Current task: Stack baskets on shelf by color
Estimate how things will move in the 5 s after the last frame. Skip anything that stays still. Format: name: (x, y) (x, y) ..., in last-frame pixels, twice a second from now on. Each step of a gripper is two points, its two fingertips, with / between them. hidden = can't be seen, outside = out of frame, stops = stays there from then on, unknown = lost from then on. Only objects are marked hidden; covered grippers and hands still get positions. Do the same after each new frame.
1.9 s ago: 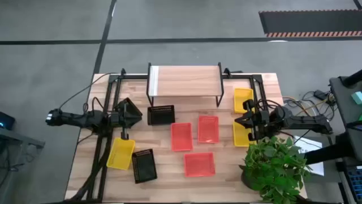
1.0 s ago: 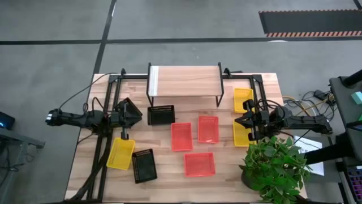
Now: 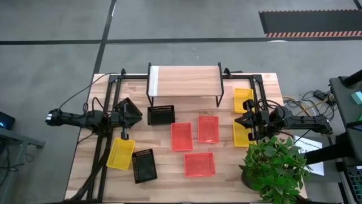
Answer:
robot's left gripper: (142, 119)/(142, 119) (142, 119)/(142, 119) (142, 119)/(142, 119) (142, 119)/(142, 119) (134, 111)/(134, 112) (120, 102)/(120, 103) (118, 101)/(118, 101) (110, 97)/(110, 98) (110, 97)/(110, 98) (105, 95)/(105, 95) (105, 95)/(105, 95)
robot's right gripper: (230, 122)/(230, 122) (230, 122)/(230, 122) (230, 122)/(230, 122) (232, 119)/(232, 119) (233, 107)/(233, 107) (229, 105)/(229, 105) (212, 114)/(212, 114) (200, 126)/(200, 126) (202, 131)/(202, 131) (203, 136)/(203, 133) (210, 143)/(210, 137)

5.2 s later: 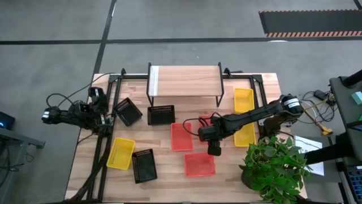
red plastic basket: (208, 129) (208, 129) (208, 129) (208, 130) (204, 130) (195, 128) (186, 125) (181, 101) (182, 89) (183, 87) (181, 86)
robot's right gripper: (209, 143)/(210, 137) (206, 144)/(207, 138) (206, 145)/(207, 140) (206, 145)/(206, 144) (201, 144)/(201, 144) (197, 143)/(197, 143) (192, 144)/(192, 144) (182, 115)/(182, 115) (180, 101)/(180, 101) (181, 100)/(181, 100) (178, 98)/(178, 97)

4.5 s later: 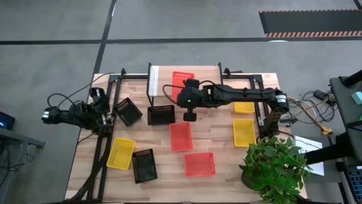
red plastic basket: (183, 87) (181, 86) (179, 85) (178, 80) (178, 79) (178, 79) (178, 79) (174, 79) (170, 78) (166, 78) (163, 77)
robot's right gripper: (181, 100)/(181, 100) (178, 98)/(178, 97) (177, 97)/(177, 93) (177, 90)/(177, 87) (186, 87)/(186, 84) (192, 76)/(192, 76) (192, 76)/(192, 76) (184, 77)/(184, 77) (181, 78)/(181, 78) (176, 74)/(176, 74) (177, 75)/(177, 75)

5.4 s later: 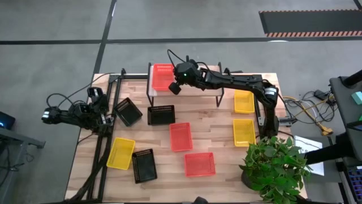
robot's right gripper: (174, 73)/(174, 73) (173, 76)/(173, 76) (174, 76)/(174, 76) (172, 88)/(172, 88) (173, 116)/(174, 115) (156, 129)/(158, 123) (145, 121)/(147, 116) (147, 121)/(151, 117) (148, 118)/(151, 116) (147, 121)/(151, 118) (149, 121)/(152, 119)

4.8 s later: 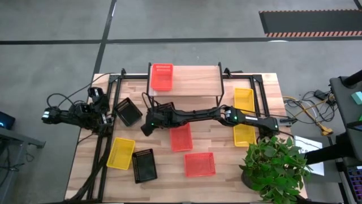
black plastic basket: (162, 114) (159, 112) (161, 120) (160, 124) (163, 110) (174, 93) (178, 90) (177, 90) (179, 88) (187, 78) (186, 77)
robot's right gripper: (148, 122)/(151, 119) (149, 123)/(150, 122) (157, 131)/(157, 131) (165, 137)/(165, 137) (171, 123)/(171, 123) (179, 107)/(179, 107) (181, 104)/(181, 104) (179, 105)/(179, 105) (182, 101)/(182, 101) (189, 88)/(189, 88) (187, 87)/(187, 87)

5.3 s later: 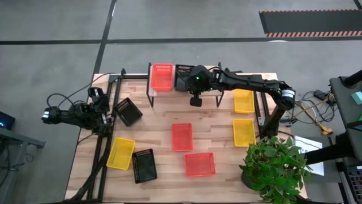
robot's right gripper: (186, 89)/(186, 89) (187, 88)/(187, 88) (187, 88)/(187, 88) (187, 89)/(187, 86) (188, 89)/(189, 84) (183, 96)/(183, 91) (182, 117)/(183, 115) (213, 127)/(217, 124) (225, 137)/(228, 132) (234, 145)/(236, 140) (238, 150)/(239, 144)

